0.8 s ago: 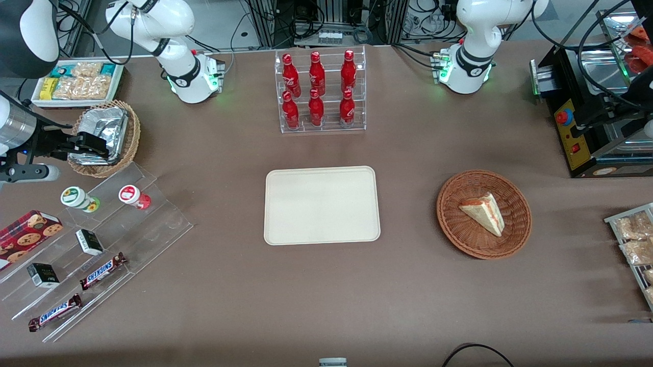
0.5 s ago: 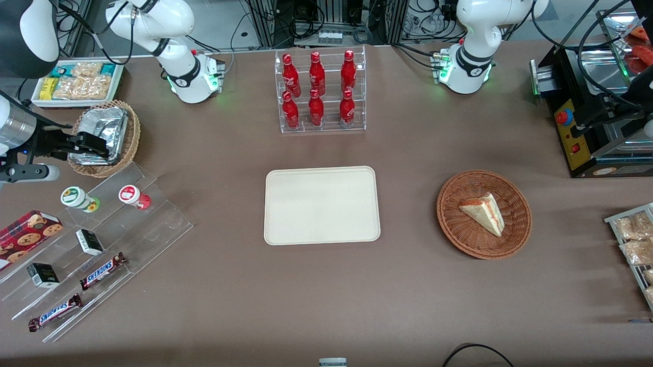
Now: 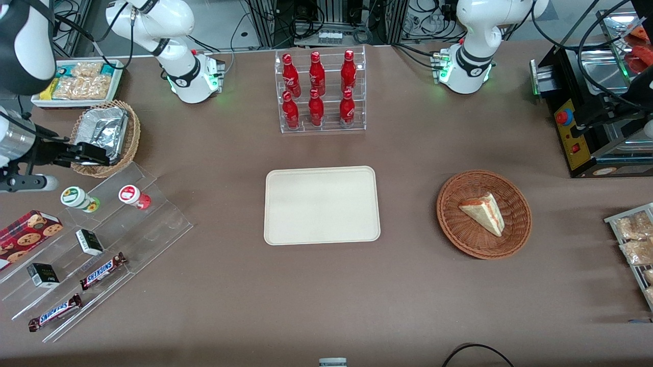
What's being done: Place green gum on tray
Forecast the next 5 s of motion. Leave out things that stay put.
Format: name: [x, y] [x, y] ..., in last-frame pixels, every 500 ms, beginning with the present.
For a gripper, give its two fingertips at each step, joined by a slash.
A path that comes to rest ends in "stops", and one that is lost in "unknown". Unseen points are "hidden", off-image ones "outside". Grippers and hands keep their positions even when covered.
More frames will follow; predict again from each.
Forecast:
green gum bottle with white lid: [80, 200] [80, 200] [80, 200] [80, 200] [80, 200] [80, 200] [100, 198] [123, 196] [150, 193] [202, 188] [254, 195]
gripper: [71, 164]/[107, 163] [62, 182]/[96, 173] [52, 195]/[81, 177] [52, 206]/[78, 184] [58, 210]/[84, 188] [69, 207]/[86, 193] [69, 208]/[85, 194] [90, 202]/[107, 189] [139, 196]/[158, 187] [190, 189]/[209, 184] [241, 195]/[260, 194]

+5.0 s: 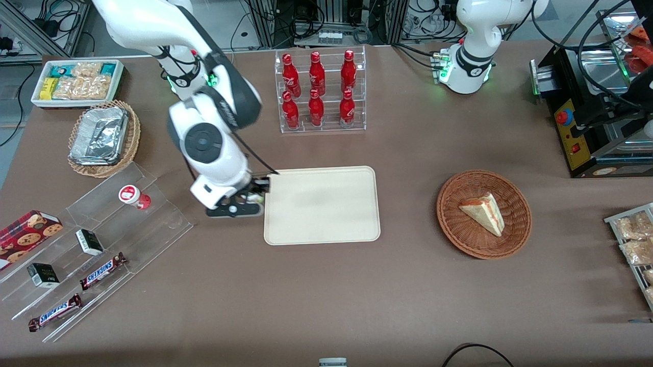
green gum bottle with white lid: [253, 195] [291, 209] hidden hidden hidden hidden hidden hidden [319, 206] stops
gripper: [240, 195]/[260, 194] [283, 209]/[301, 211] [302, 209]/[320, 211] [309, 207]/[326, 209] [312, 207]/[328, 208] [312, 207]/[328, 209] [307, 207]/[333, 209] [307, 207]/[334, 208] [299, 195]/[328, 196] [285, 186]/[316, 185] [250, 186]/[283, 185]

